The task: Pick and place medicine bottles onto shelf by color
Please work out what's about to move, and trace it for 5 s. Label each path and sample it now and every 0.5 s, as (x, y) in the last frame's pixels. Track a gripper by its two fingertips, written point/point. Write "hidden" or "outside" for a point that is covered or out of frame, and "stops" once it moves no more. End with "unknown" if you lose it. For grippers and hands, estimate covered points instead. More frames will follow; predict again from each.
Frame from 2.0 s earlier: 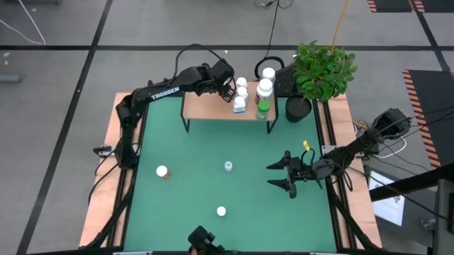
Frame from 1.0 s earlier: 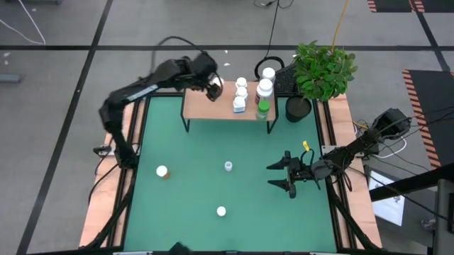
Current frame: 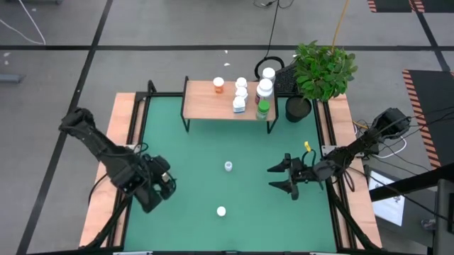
robot's left gripper: (167, 166)/(177, 179) (170, 166)/(179, 180) (172, 163)/(181, 177) (172, 164)/(181, 177) (172, 164)/(181, 177) (172, 163)/(182, 176) (172, 163)/(181, 176) (161, 160)/(171, 172) (156, 162)/(166, 174) (158, 168)/(164, 175) (161, 166)/(168, 173)
robot's right gripper: (269, 183)/(267, 171) (270, 187)/(267, 174) (269, 191)/(265, 178) (263, 209)/(257, 195) (252, 209)/(247, 195) (250, 204)/(246, 191) stops

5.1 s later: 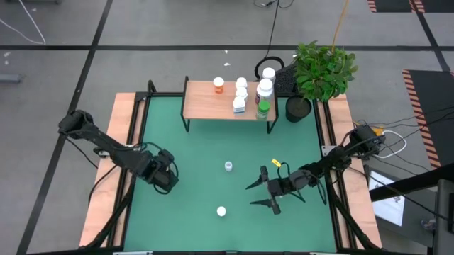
orange pill bottle with white cap: hidden hidden (205, 140) hidden (220, 94) stops
robot's left gripper: (163, 166)/(170, 172) (178, 156)/(185, 163) (194, 138)/(200, 146) (214, 105)/(219, 113) (211, 92)/(217, 99) (213, 90)/(222, 98) (205, 91)/(217, 103) (218, 131)/(224, 148) (222, 195)/(220, 212) (222, 201)/(220, 217) (224, 206)/(223, 218)
robot's right gripper: (249, 203)/(246, 189) (244, 188)/(242, 175) (244, 185)/(242, 172) (246, 185)/(244, 172) (246, 185)/(244, 173) (246, 186)/(244, 173) (246, 186)/(244, 173) (250, 195)/(247, 183) (251, 198)/(248, 185) stops

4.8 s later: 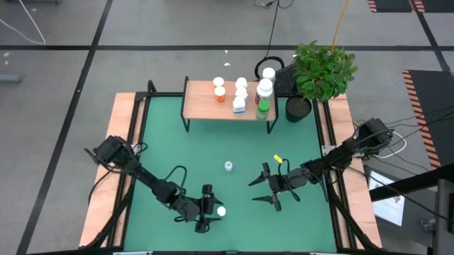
small white medicine bottle: (221, 212) (222, 208) (222, 175) (221, 138) (218, 112) (219, 105) stops
robot's left gripper: (224, 205)/(222, 219) (224, 208)/(223, 216) (225, 169)/(226, 177) (223, 120)/(226, 126) (218, 100)/(222, 106) (218, 99)/(222, 104) (218, 96)/(224, 104) (217, 107)/(223, 119) (223, 155)/(225, 169) (228, 160)/(229, 172) (229, 155)/(232, 167)

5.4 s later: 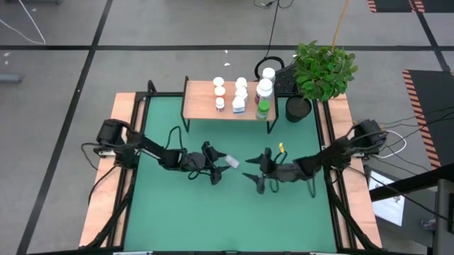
small pale pink bottle: (232, 161) (232, 161) (229, 159) (227, 157) (227, 156) (227, 157) (226, 158) (225, 166) (224, 175) (225, 178) (225, 178)
robot's left gripper: (227, 156)/(231, 167) (221, 154)/(226, 166) (216, 155)/(222, 165) (215, 157)/(221, 167) (216, 149)/(220, 161) (215, 148)/(221, 158) (215, 156)/(220, 166) (214, 159)/(219, 170) (215, 168)/(217, 181) (221, 170)/(222, 184) (222, 170)/(223, 182)
robot's right gripper: (243, 173)/(246, 161) (233, 167)/(237, 157) (232, 166)/(234, 161) (231, 169)/(232, 166) (234, 167)/(235, 161) (230, 159)/(234, 149) (226, 162)/(230, 152) (227, 163)/(228, 157) (227, 177)/(228, 170) (227, 180)/(229, 173) (226, 182)/(228, 175)

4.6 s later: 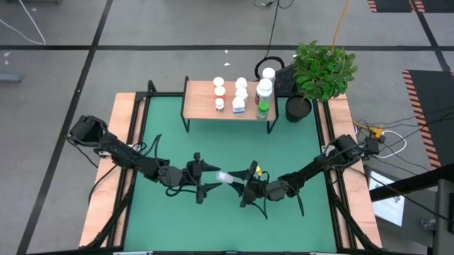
small pale pink bottle: (225, 178) (225, 178) (225, 171) (222, 159) (214, 137) hidden hidden hidden hidden (204, 98) (204, 98)
robot's left gripper: (221, 170)/(223, 184) (222, 172)/(223, 181) (223, 167)/(224, 174) (219, 156)/(222, 162) (212, 133)/(215, 138) (200, 102)/(205, 107) (200, 96)/(205, 100) (202, 95)/(207, 100) (199, 91)/(207, 97) (200, 116)/(204, 126) (193, 138)/(194, 145)
robot's right gripper: (227, 181)/(228, 174) (226, 182)/(228, 175) (227, 177)/(229, 169) (230, 174)/(236, 161) (232, 179)/(235, 163) (235, 177)/(239, 162) (238, 183)/(241, 168) (240, 184)/(243, 169) (240, 184)/(243, 169) (245, 180)/(249, 163) (274, 152)/(275, 148)

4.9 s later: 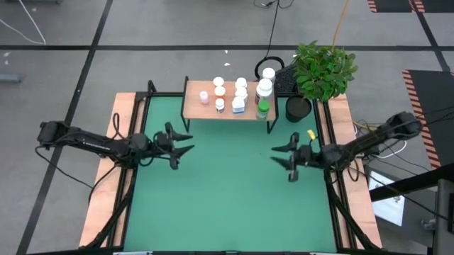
robot's left gripper: (193, 137)/(195, 145) (194, 142)/(194, 142) (187, 144)/(187, 144) (180, 142)/(180, 142) (181, 143)/(181, 143) (180, 143)/(180, 143) (177, 143)/(177, 143) (178, 144)/(178, 145) stops
robot's right gripper: (270, 158)/(271, 149) (278, 149)/(278, 149) (279, 153)/(279, 152) (279, 152)/(279, 152) (279, 152)/(279, 152) (279, 152)/(279, 152) (279, 152)/(279, 152) (279, 152)/(279, 152) (281, 150)/(281, 150) (287, 148)/(287, 148) (286, 150)/(286, 149)

